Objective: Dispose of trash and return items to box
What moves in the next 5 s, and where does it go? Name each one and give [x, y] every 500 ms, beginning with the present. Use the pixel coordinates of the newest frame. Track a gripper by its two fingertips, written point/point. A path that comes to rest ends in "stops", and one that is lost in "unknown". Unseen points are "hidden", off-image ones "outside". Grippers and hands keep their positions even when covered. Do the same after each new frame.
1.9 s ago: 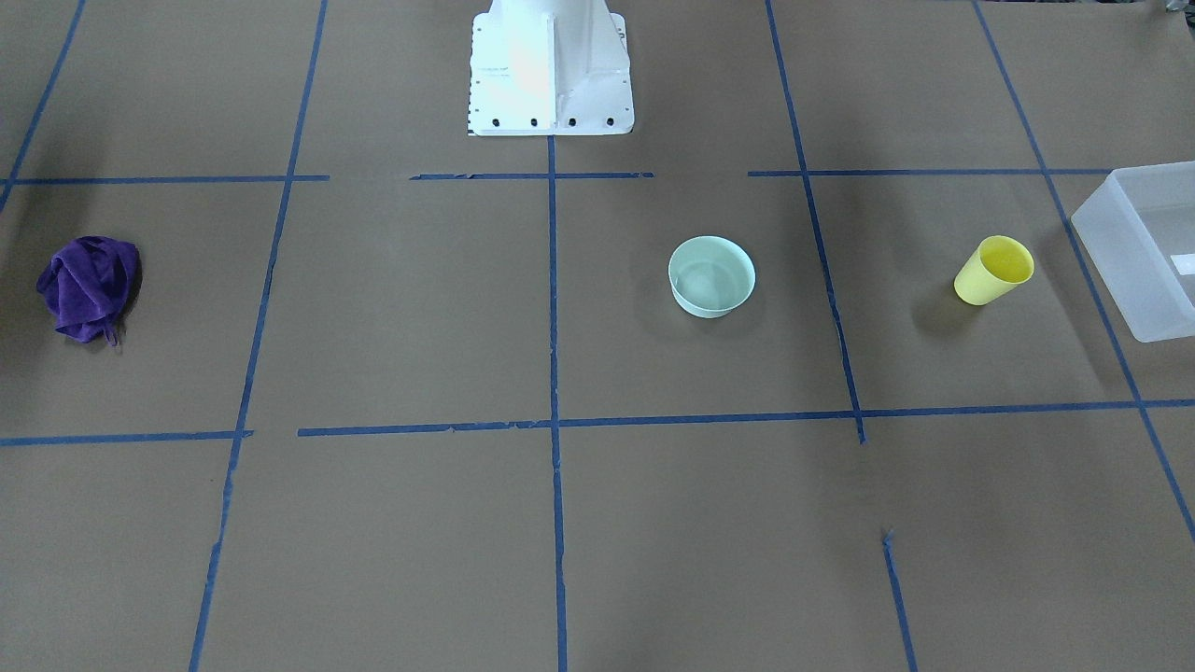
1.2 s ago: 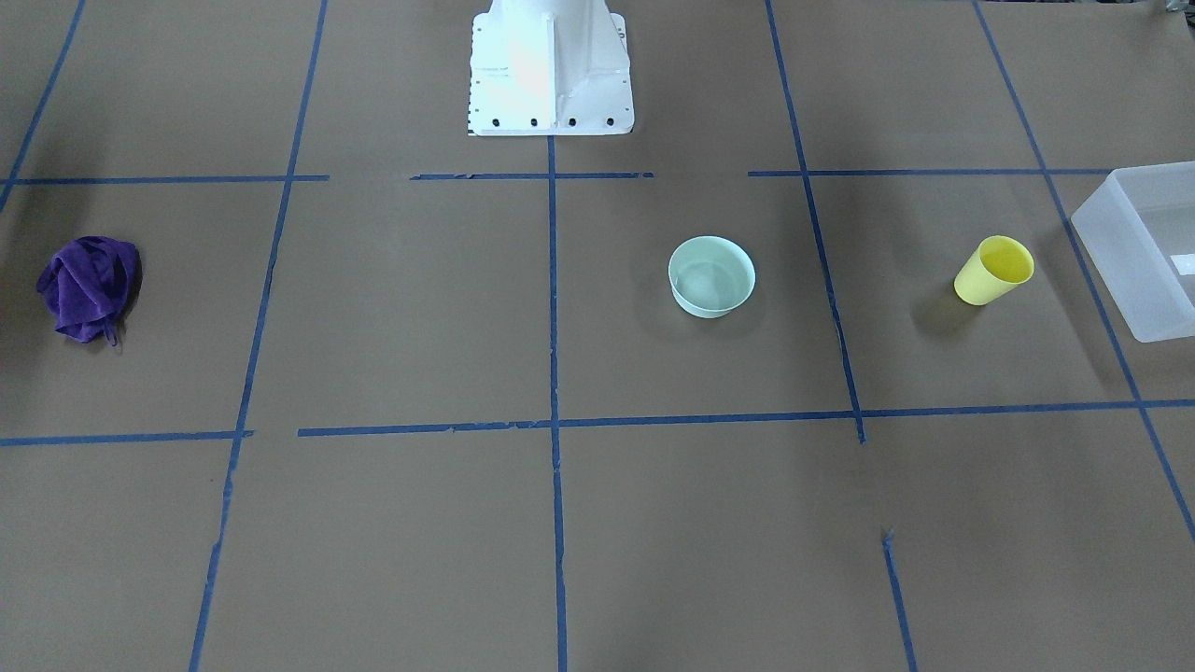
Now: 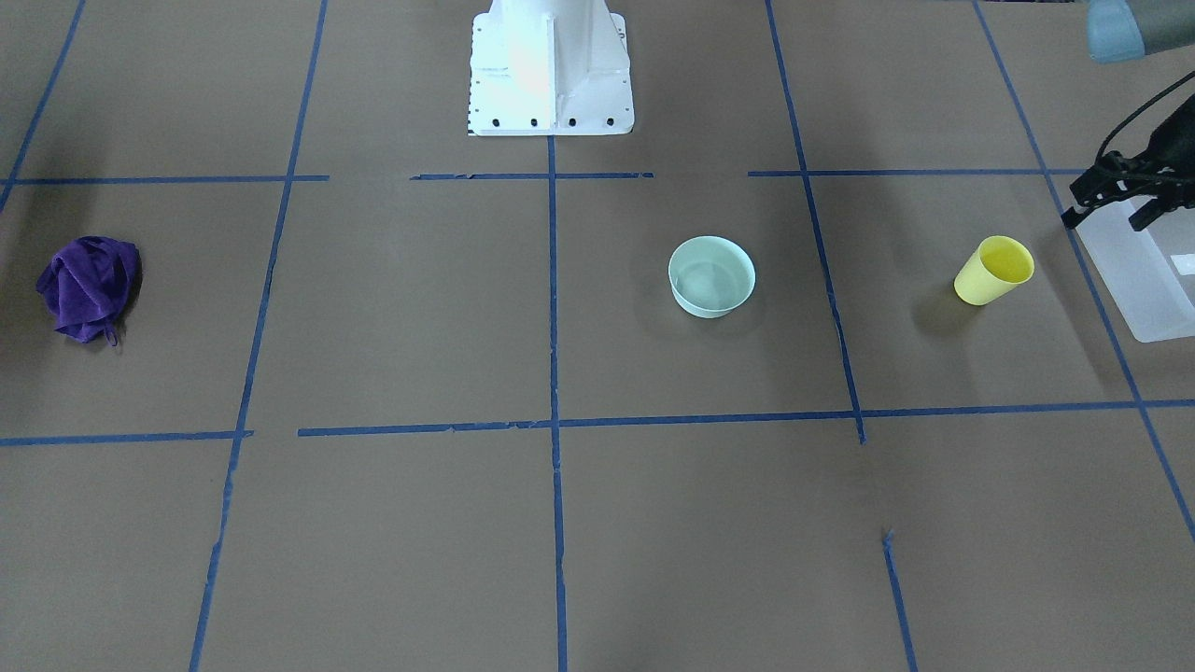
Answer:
yellow cup: [993, 271] [993, 271] [993, 271] [992, 270] [991, 268] [990, 260] [1009, 245] [1073, 241] hidden hidden hidden
robot's left gripper: [1095, 226]/[1037, 224] [1065, 240]/[1011, 240] [1059, 255]/[1005, 256] [1045, 261]/[995, 262] [1030, 264]/[993, 265] [1006, 262]/[1004, 262] [1019, 241]/[1017, 241] [1095, 241]/[1092, 241] outside outside outside
robot's right gripper: outside outside outside outside outside outside outside outside outside [59, 261]/outside [97, 259]/[29, 266]

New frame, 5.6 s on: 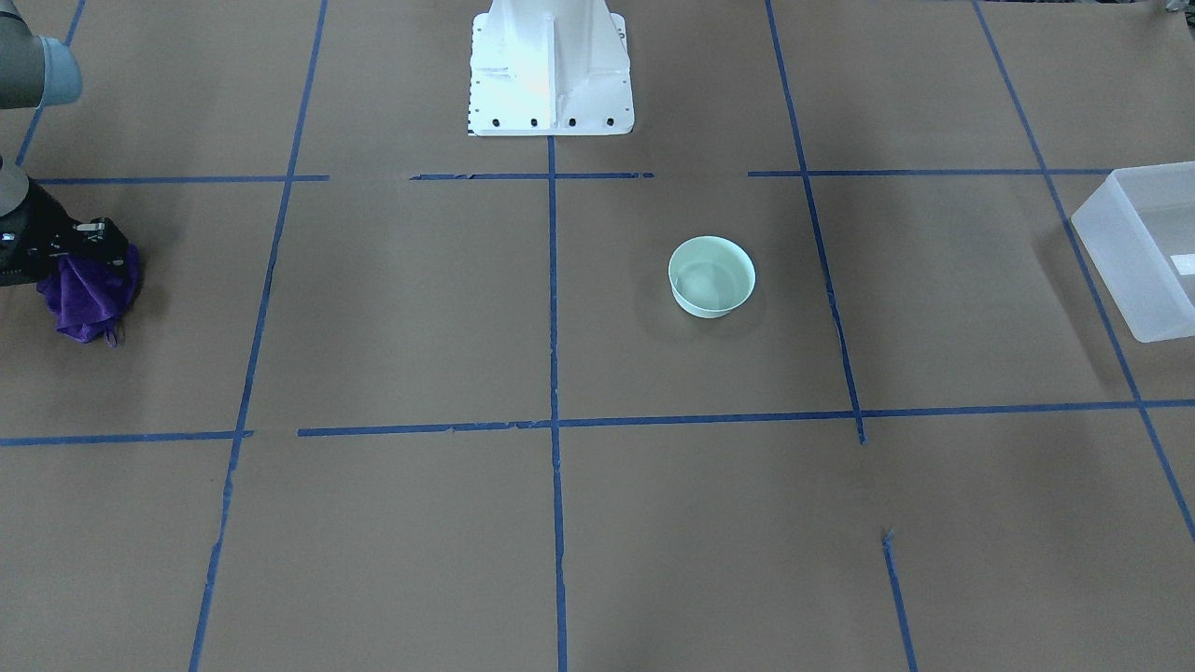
crumpled purple cloth: [88, 287] [57, 286] [37, 286] hidden hidden hidden hidden hidden hidden hidden hidden
robot's left gripper: outside outside outside outside outside outside outside outside/[1176, 226] [1077, 234]/[1019, 229] [990, 245]/[934, 241] [858, 245]/[805, 248]
robot's right gripper: [127, 270]/[68, 277] [86, 279]/[79, 280] [15, 251]/[8, 252] outside outside outside outside outside outside outside outside

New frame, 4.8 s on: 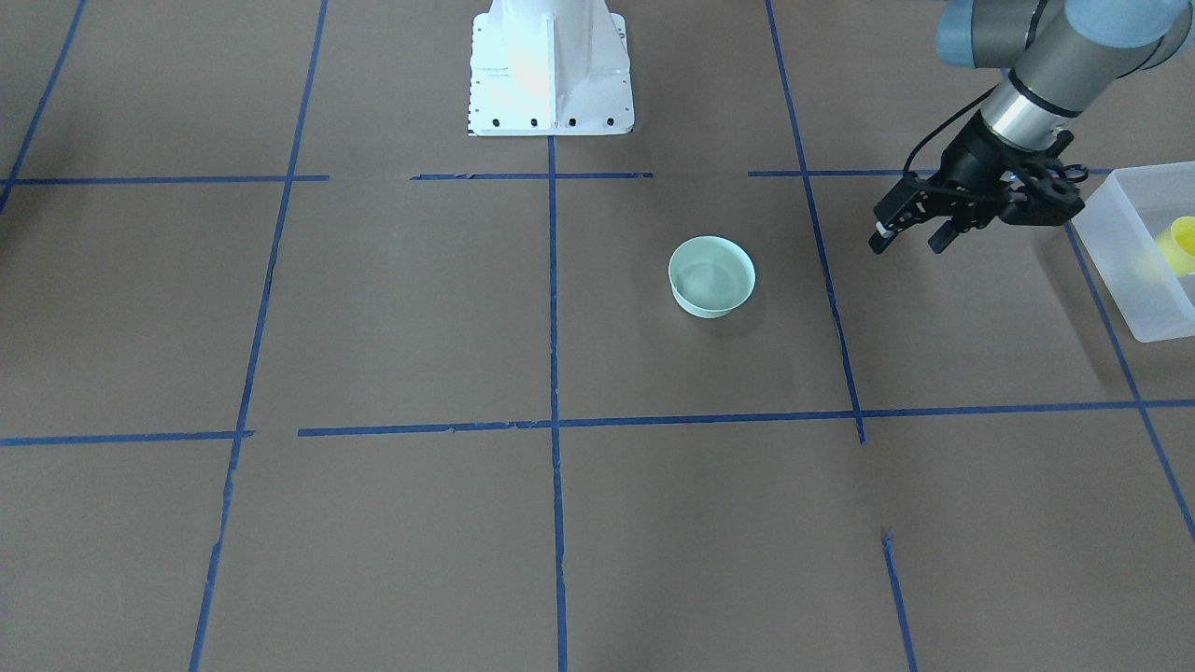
pale green bowl: [711, 276] [711, 276] [711, 276] [718, 276] [739, 276] [761, 276] [818, 279] [961, 290] [1048, 297] hidden hidden
robot's left gripper: [926, 250]/[871, 250] [794, 249]/[741, 255] [757, 263]/[705, 274] [764, 269]/[716, 281] [746, 278]/[737, 281] [765, 258]/[763, 259] [850, 277]/[848, 278] [1002, 294]/[999, 294] [1157, 303]/[1155, 303] outside outside

